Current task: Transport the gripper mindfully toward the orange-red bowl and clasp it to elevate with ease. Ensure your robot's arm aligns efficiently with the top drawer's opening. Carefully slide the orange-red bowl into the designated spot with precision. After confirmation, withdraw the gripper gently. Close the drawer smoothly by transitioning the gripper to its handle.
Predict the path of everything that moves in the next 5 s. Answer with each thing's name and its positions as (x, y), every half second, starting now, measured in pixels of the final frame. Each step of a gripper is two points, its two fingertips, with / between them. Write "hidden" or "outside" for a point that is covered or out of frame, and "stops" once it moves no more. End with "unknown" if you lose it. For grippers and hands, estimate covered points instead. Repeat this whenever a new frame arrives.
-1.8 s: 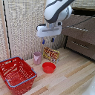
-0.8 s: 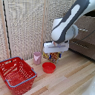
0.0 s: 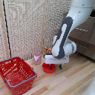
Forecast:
orange-red bowl: (49, 68) (49, 68) (49, 68) (49, 67) (49, 65) (49, 57) (49, 48) (48, 38) (48, 27) (50, 15) (52, 3)
gripper: (62, 68)/(53, 68) (62, 69)/(53, 69) (59, 69)/(57, 69) (57, 67)/(56, 67) (57, 64)/(57, 64) (57, 58)/(57, 58) (56, 48)/(56, 48) (55, 39)/(55, 39) (54, 28)/(54, 28) (55, 15)/(55, 15) (59, 4)/(58, 4)

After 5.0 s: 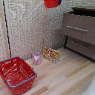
orange-red bowl: (52, 3) hidden hidden (79, 0) (81, 2) (84, 5) hidden hidden hidden hidden hidden
gripper: (59, 4)/(58, 4) outside outside outside (92, 2)/(92, 2) (94, 4)/(93, 4) (93, 7)/(89, 7) (93, 8)/(83, 8) (92, 8)/(81, 8) (92, 0)/(80, 1) outside

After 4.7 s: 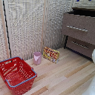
gripper: outside outside/(80, 0) outside/(82, 2) (90, 0)/(80, 7) (86, 6)/(77, 13) (83, 12)/(74, 20) (81, 17)/(73, 25) (79, 20)/(72, 29) (78, 24)/(75, 33) (78, 25)/(75, 34) (80, 25)/(75, 33)

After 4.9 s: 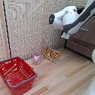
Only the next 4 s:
brown drawer with metal handle: (80, 26) (79, 27) (79, 26) (80, 25) (81, 25) (82, 24) (85, 24) stops
gripper: (80, 25)/(75, 33) (78, 27)/(75, 33) (78, 27)/(77, 29) (79, 26)/(78, 27) (80, 25)/(79, 27) (84, 24)/(82, 26) (87, 24)/(86, 25) (88, 24)/(87, 25) (88, 24)/(82, 30)

